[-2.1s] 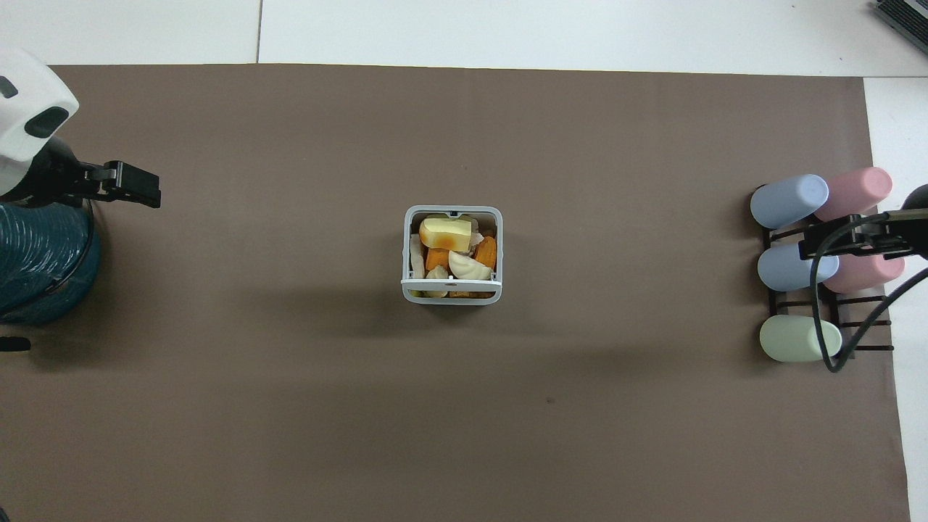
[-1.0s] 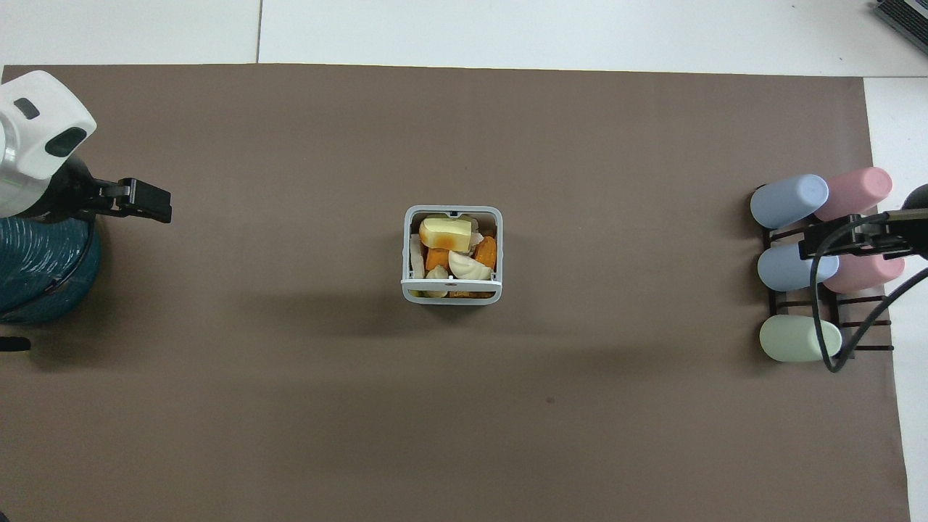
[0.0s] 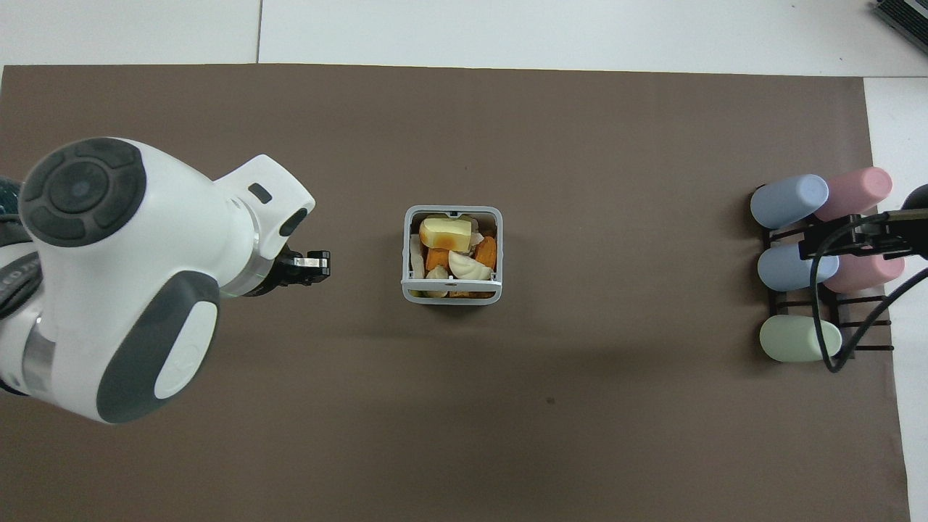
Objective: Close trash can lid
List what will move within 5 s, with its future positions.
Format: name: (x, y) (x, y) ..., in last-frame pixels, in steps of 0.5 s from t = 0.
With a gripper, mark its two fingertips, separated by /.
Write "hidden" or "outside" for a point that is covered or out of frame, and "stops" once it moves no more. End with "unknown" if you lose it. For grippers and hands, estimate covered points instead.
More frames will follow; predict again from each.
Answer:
white trash can lid: (452, 289) (452, 289) (452, 289) (452, 289) (452, 274) (452, 262) stops
robot's left gripper: (306, 274)/(284, 275) (398, 308)/(378, 309) (447, 325)/(428, 326) (459, 294)/(440, 297) (458, 261)/(440, 265) (451, 232)/(438, 236) (453, 230)/(447, 231) (455, 228)/(450, 230) (456, 228)/(451, 230) (457, 227)/(452, 228) (437, 209)/(431, 212)

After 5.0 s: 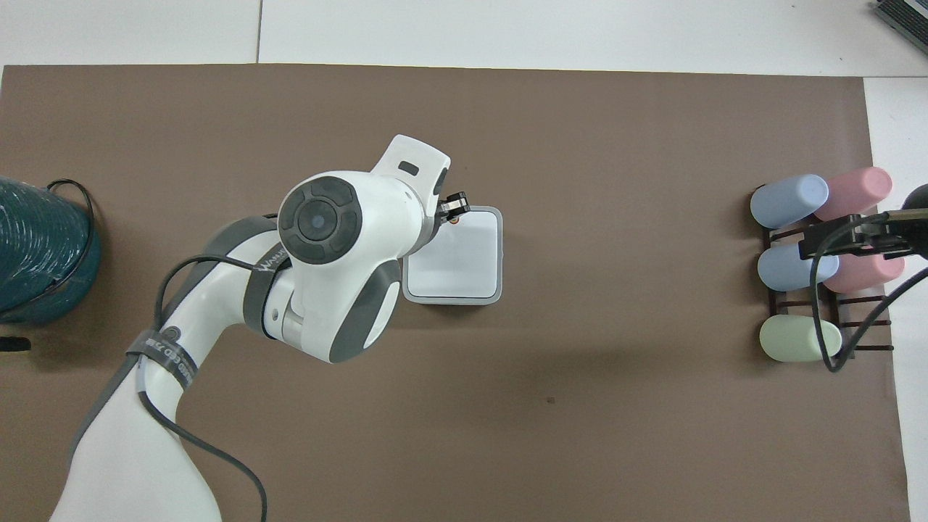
robot's left gripper: (442, 213)/(436, 215) (359, 181)/(349, 186) (269, 183)/(258, 186) (177, 196)/(164, 198) (102, 213)/(87, 214) (49, 228)/(33, 228) (30, 244)/(12, 244) (25, 265)/outside (70, 253)/outside (97, 250)/(18, 244) (139, 244)/(60, 243)

